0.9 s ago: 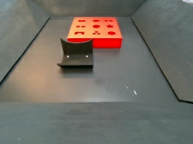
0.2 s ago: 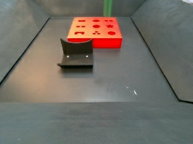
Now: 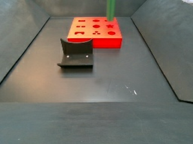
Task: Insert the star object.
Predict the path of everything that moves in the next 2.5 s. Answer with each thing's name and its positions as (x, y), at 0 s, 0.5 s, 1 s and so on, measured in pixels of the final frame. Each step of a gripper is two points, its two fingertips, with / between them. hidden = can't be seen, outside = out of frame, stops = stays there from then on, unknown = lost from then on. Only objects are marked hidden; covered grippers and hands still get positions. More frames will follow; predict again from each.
green star-shaped peg: (111, 9) (110, 11) (111, 13) (111, 15) stops
robot gripper: outside outside (106, 2)/(116, 2) (106, 7)/(116, 7) (106, 10)/(115, 10) (106, 10)/(115, 10)

